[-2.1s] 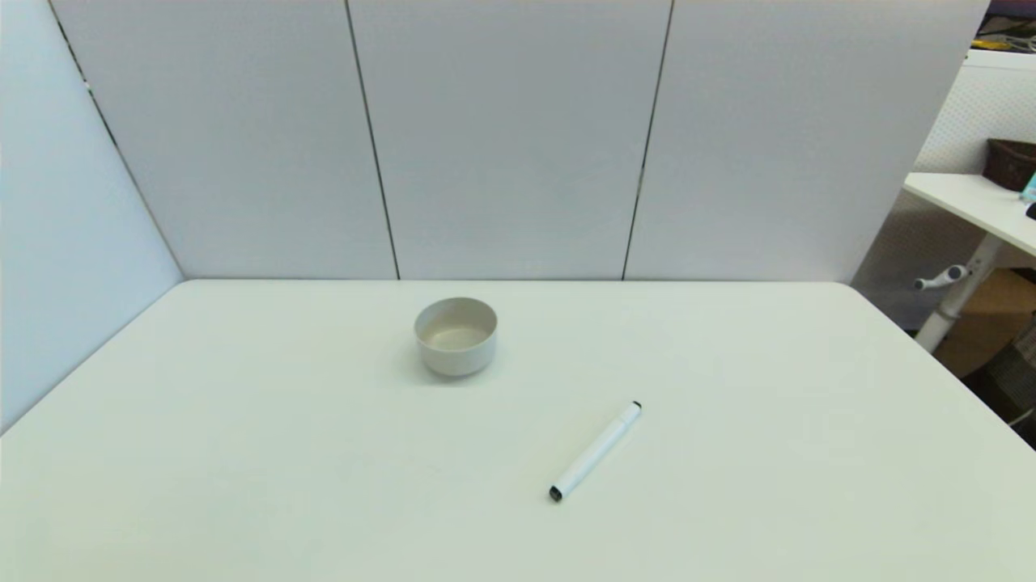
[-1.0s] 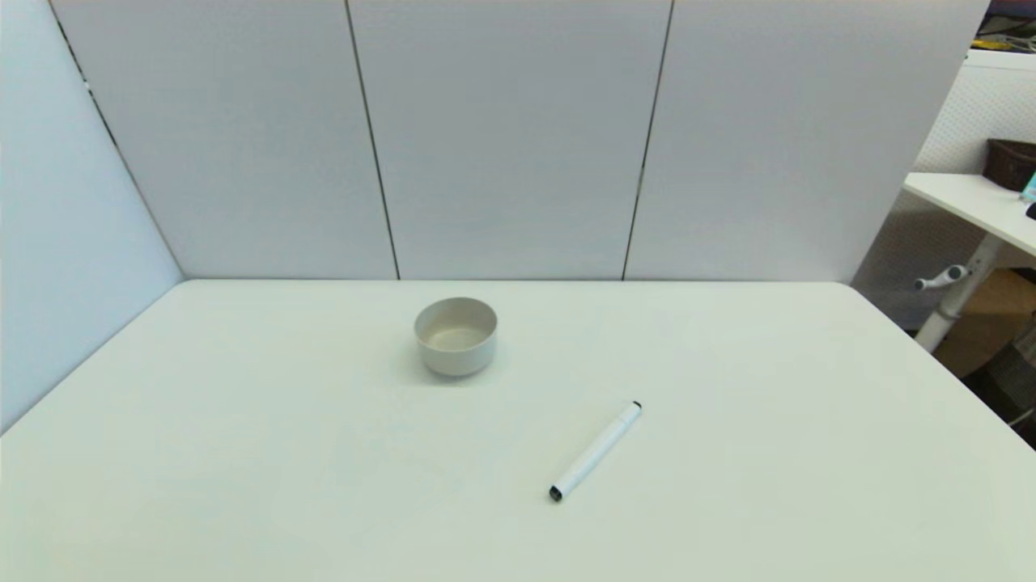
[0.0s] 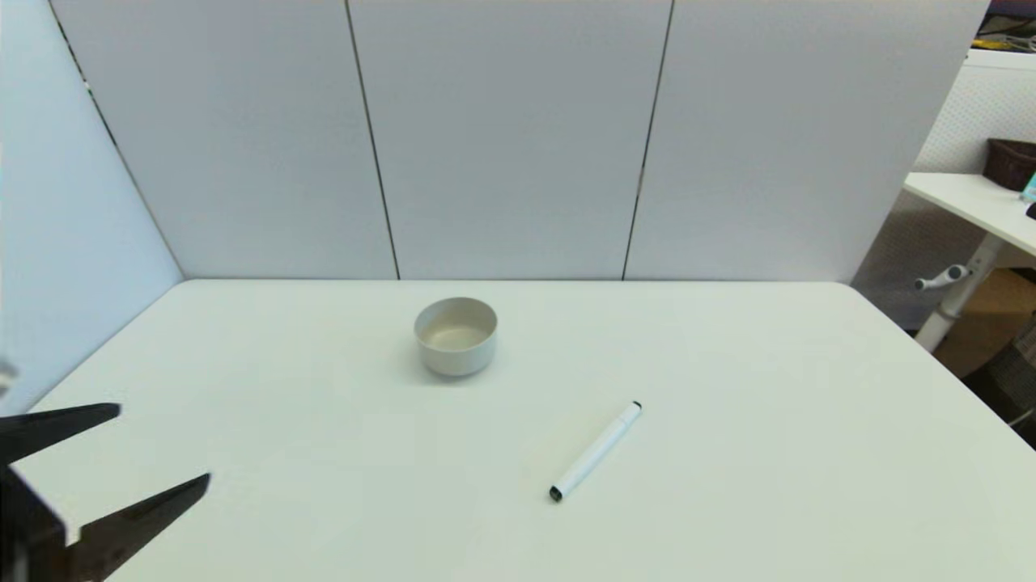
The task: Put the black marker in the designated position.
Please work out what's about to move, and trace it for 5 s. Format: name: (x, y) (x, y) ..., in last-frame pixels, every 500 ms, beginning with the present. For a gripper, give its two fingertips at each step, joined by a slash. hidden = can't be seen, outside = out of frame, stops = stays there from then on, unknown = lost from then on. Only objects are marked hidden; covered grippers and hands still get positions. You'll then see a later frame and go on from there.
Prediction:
robot's left gripper: (131, 405)/(216, 472) (387, 329)/(444, 388) (512, 349)/(576, 409) (564, 372)/(636, 437) (581, 382)/(659, 443) (589, 375)/(668, 434) (592, 372)/(670, 427) (597, 375)/(671, 431) (591, 379)/(663, 437) (587, 383)/(659, 437) (585, 391)/(661, 439)

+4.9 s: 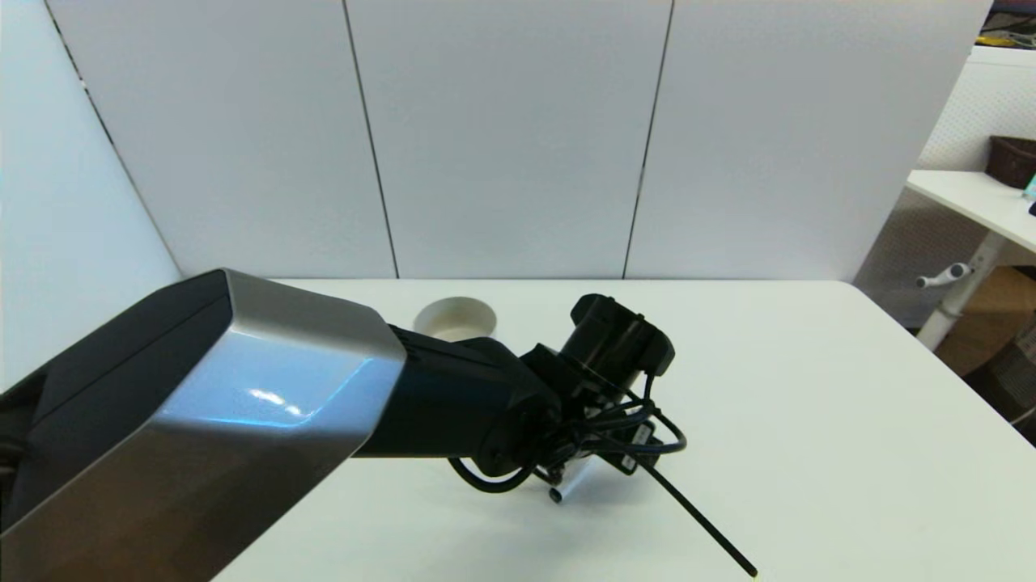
white marker with black ends: (596, 451) (596, 451) (596, 451) (596, 451) (594, 452) (587, 442) (545, 388) (416, 291) (338, 294) (330, 332) (334, 342)
robot's left gripper: (584, 390)/(660, 438) (584, 394)/(659, 442) (584, 396)/(659, 445) (591, 401)/(648, 438) (614, 415)/(622, 419) (611, 414)/(619, 419) (588, 345)/(596, 349) (441, 229)/(448, 231) (335, 261)/(342, 262) (338, 313)/(345, 313) (343, 317)/(349, 317)

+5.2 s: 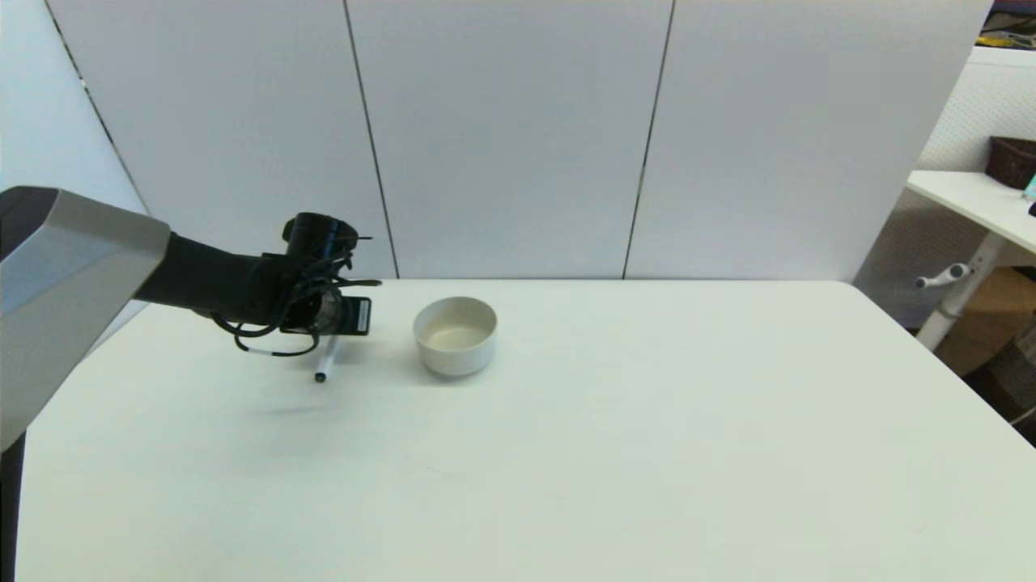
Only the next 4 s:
robot's left gripper: (343, 318)/(350, 318) (330, 317)/(363, 319) (284, 274)/(344, 278) (111, 237)/(217, 243) outside/(24, 390) outside/(28, 560) outside outside outside

